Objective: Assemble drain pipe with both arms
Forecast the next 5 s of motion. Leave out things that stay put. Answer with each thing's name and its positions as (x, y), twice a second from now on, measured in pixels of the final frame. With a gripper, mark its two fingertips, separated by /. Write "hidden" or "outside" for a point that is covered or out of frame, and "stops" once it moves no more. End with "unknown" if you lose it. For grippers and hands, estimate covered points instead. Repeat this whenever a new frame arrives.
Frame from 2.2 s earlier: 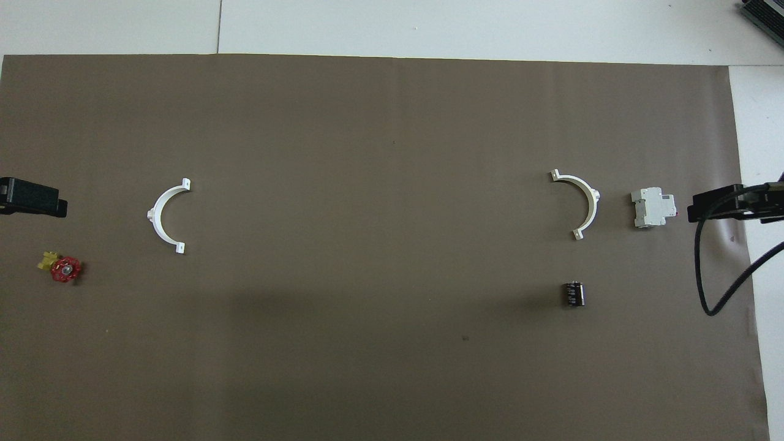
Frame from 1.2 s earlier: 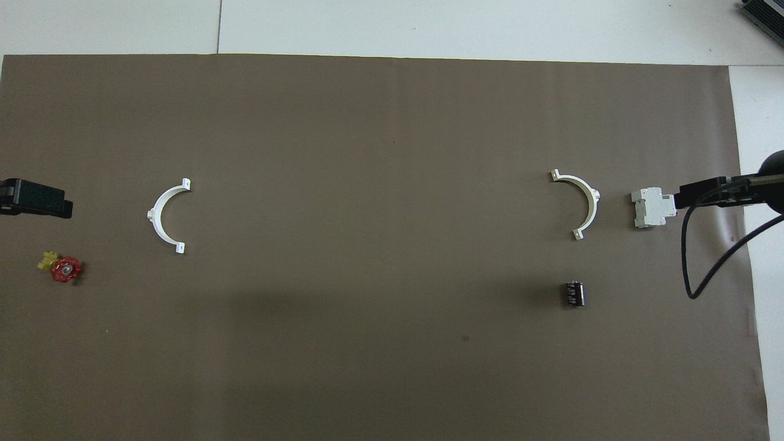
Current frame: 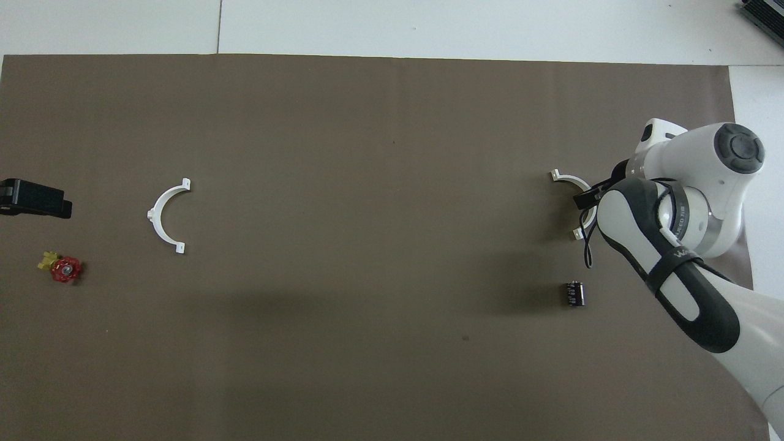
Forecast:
white half-ring pipe clamp: (577, 205) (577, 205) (568, 203) (534, 191) (471, 200) (411, 210) (395, 220) (389, 224) stops
robot's right gripper: (604, 186)/(572, 205) (598, 188)/(576, 201) (587, 192)/(579, 196) (546, 180)/(537, 182) (479, 195)/(469, 196) (426, 209)/(416, 210) (408, 220)/(399, 221) (404, 223)/(395, 224) (409, 223)/(392, 225) (435, 207)/(391, 210) (536, 177)/(486, 173)

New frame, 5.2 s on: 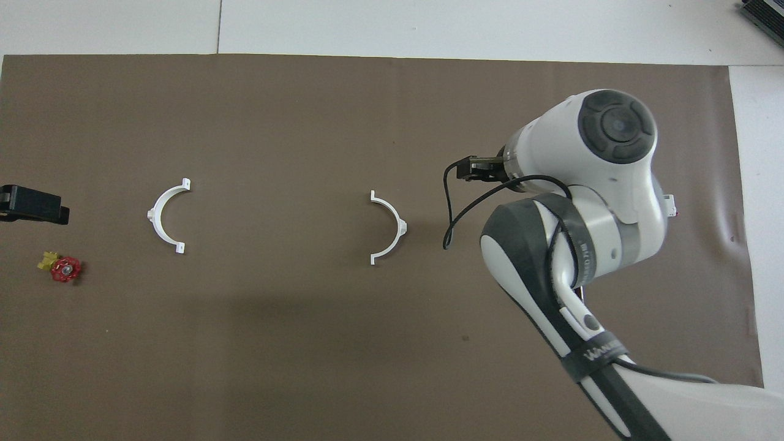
robot's left gripper: (58, 215)/outside (68, 225)/(1, 227) (105, 213)/(48, 231) (133, 220)/(81, 237) (151, 219)/(103, 234) (157, 218)/(111, 235) (158, 218)/(115, 235) (175, 232)/(136, 251) (189, 229)/(152, 248) (183, 223)/(146, 242) (168, 222)/(129, 238)
robot's right gripper: (578, 175)/(526, 171) (702, 196)/(642, 190) (768, 214)/(699, 207) (770, 217)/(701, 209) stops

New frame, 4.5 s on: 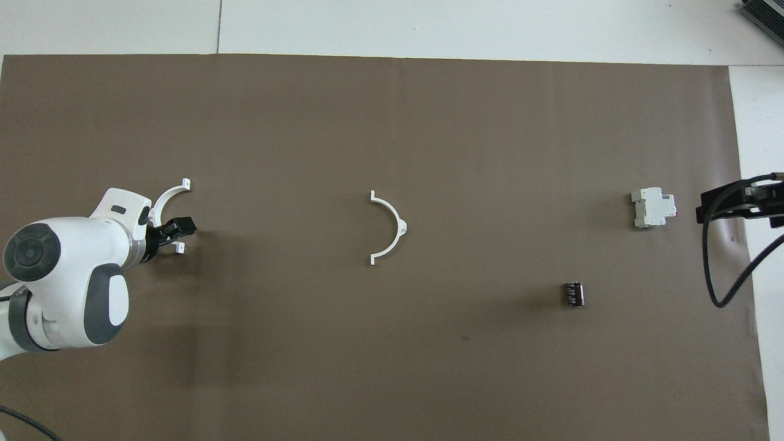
white half-ring pipe clamp: (169, 216) (169, 216) (169, 216) (169, 216) (171, 220) (178, 220) (221, 213) (266, 213) (304, 213) (328, 220) (337, 225)
robot's left gripper: (184, 224)/(146, 243) (168, 221)/(129, 237) (167, 224)/(132, 239) (169, 225)/(138, 240) (160, 231)/(153, 234) (174, 231)/(171, 232) (214, 224)/(212, 226) (255, 228)/(253, 230) (300, 229)/(298, 231) (320, 235)/(317, 237) (337, 243)/(335, 245)

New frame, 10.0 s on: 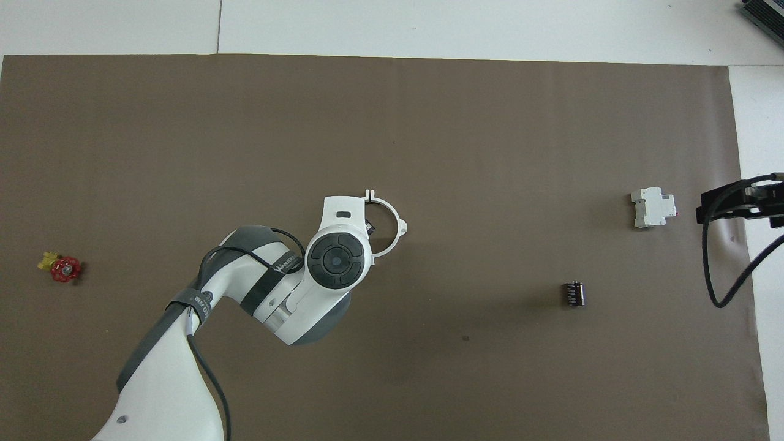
robot's left gripper: (346, 241)/(343, 245) (350, 235)/(340, 244) (347, 229)/(332, 241) (304, 213)/(266, 236) (207, 199)/(153, 214) (93, 211)/(28, 222) (49, 221)/outside (71, 220)/(7, 227) (112, 220)/(55, 225) (113, 216)/(52, 220) (100, 210)/(36, 214)

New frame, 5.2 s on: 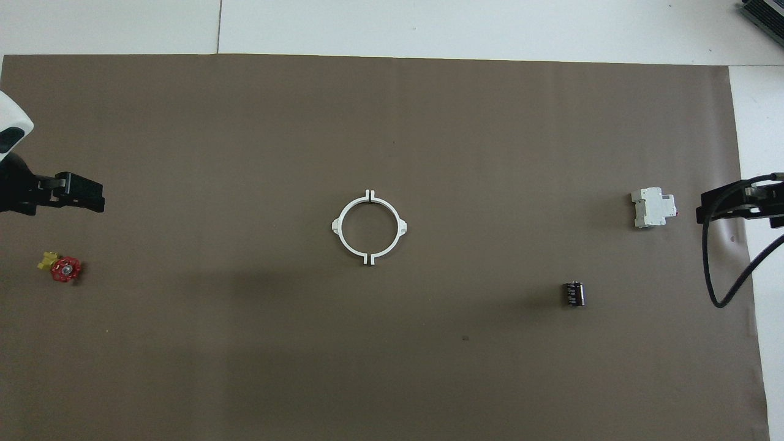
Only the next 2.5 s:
robot's left gripper: (96, 204)/(31, 208) (89, 193)/(21, 197) (93, 187)/(26, 189) stops

